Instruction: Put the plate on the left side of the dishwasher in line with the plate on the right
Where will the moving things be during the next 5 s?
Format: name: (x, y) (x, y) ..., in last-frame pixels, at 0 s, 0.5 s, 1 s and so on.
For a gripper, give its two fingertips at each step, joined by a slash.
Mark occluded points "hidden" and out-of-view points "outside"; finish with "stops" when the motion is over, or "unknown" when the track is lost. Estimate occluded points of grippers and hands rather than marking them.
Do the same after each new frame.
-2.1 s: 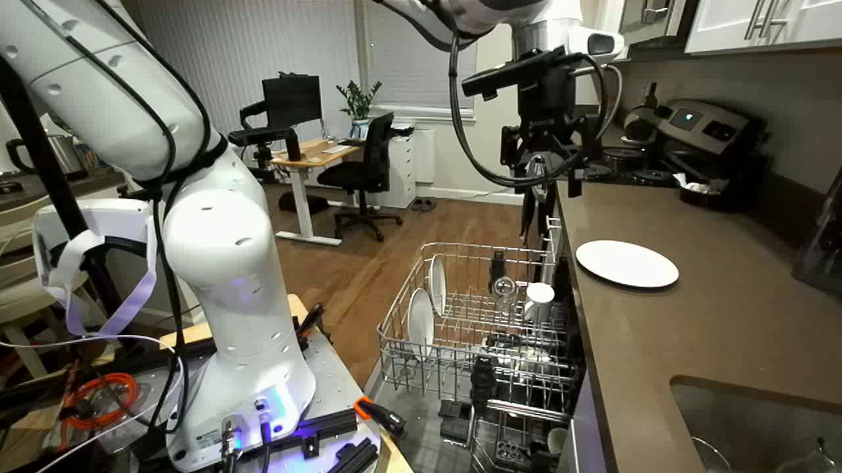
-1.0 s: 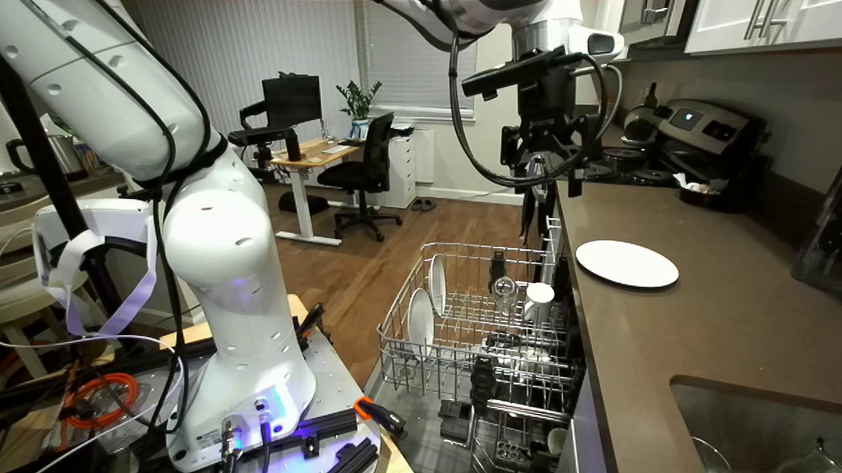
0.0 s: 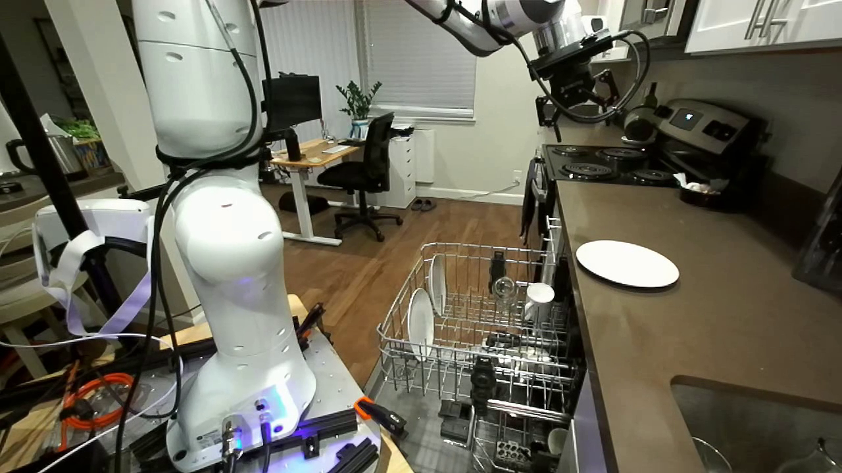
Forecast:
gripper: (607, 127)/(563, 141) (566, 139)/(528, 149) (512, 174)/(481, 177) (485, 204)/(457, 201) (481, 208)/(454, 204) (462, 224)/(435, 220) (444, 246)/(418, 242) (449, 261)/(428, 257) (446, 265)/(437, 263) (436, 256)/(435, 256) (436, 256)/(435, 256)

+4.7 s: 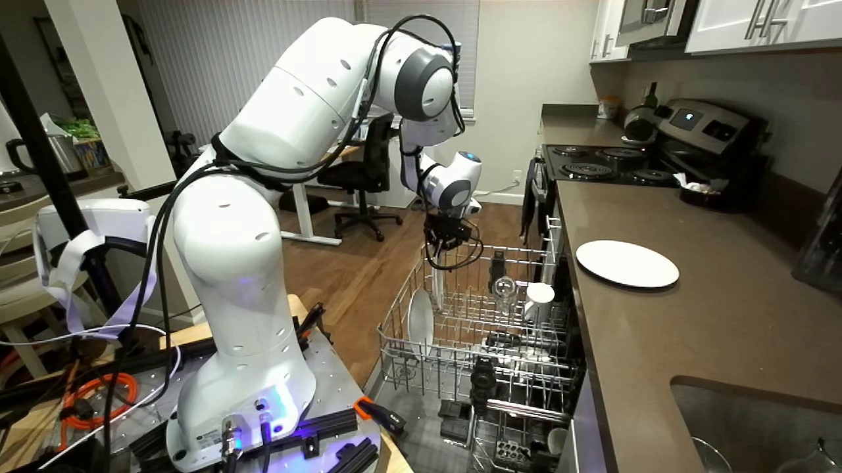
small white plate: (438, 284) (437, 281) (430, 271) (422, 260) (422, 263) (424, 266) (430, 272) (432, 282) (427, 293) (427, 303) (432, 312)
gripper: (437, 256)/(435, 256) (437, 256)/(435, 255) (433, 243)/(432, 243) (422, 234)/(420, 233) (423, 236)/(421, 235) (423, 237)/(421, 236) (430, 239)/(428, 238) (432, 249)/(430, 249) (426, 260)/(424, 259) (426, 268)/(425, 267) (430, 279)/(428, 279)

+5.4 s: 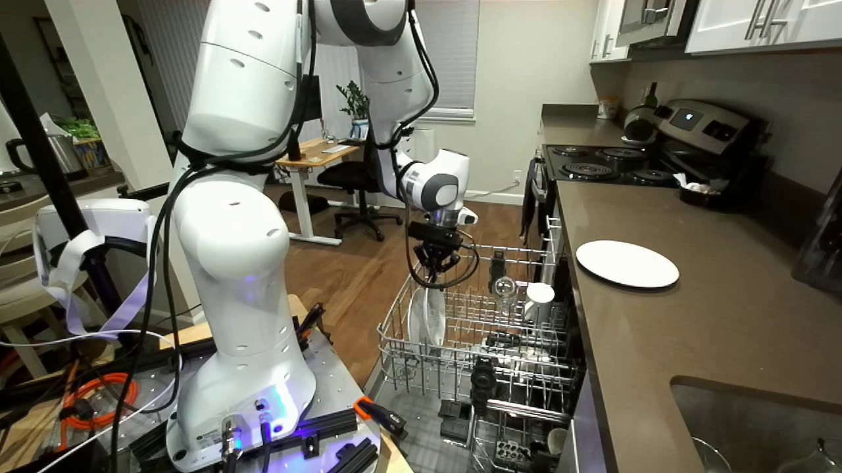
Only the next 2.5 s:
gripper: (432, 282)/(430, 281) (433, 287)/(431, 286) (433, 287)/(431, 286) (430, 291)/(417, 286) (432, 279)/(405, 270) (429, 255)/(400, 247)

